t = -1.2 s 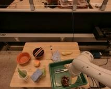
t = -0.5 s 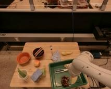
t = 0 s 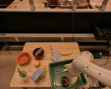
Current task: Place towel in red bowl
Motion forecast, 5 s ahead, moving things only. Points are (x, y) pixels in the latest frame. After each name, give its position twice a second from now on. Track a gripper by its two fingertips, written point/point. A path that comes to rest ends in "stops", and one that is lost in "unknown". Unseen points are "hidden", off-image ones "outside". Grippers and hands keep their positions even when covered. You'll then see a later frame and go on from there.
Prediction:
robot's right gripper: (71, 81)/(65, 66) (71, 81)/(65, 66) (71, 80)/(65, 65) (69, 69)/(63, 56) (68, 57)/(62, 47) (65, 53)/(60, 44) (65, 53)/(60, 44) (63, 54)/(58, 45) (61, 56)/(56, 47) (60, 57)/(55, 49) (60, 58)/(54, 50)

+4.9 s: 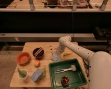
light blue towel: (56, 56) (56, 56) (56, 57) (56, 57) (55, 54) (53, 52) (53, 51) (52, 51) (50, 51) (40, 50) (31, 50)
robot's right gripper: (60, 58)/(54, 50) (59, 58)/(54, 50) (58, 57)/(55, 53) (57, 56)/(56, 55) (56, 54)/(55, 53) (54, 51)/(53, 50) (54, 51)/(53, 50) (54, 51)/(53, 50) (52, 51)/(51, 49) (42, 48)/(42, 47) (33, 49)/(32, 48)

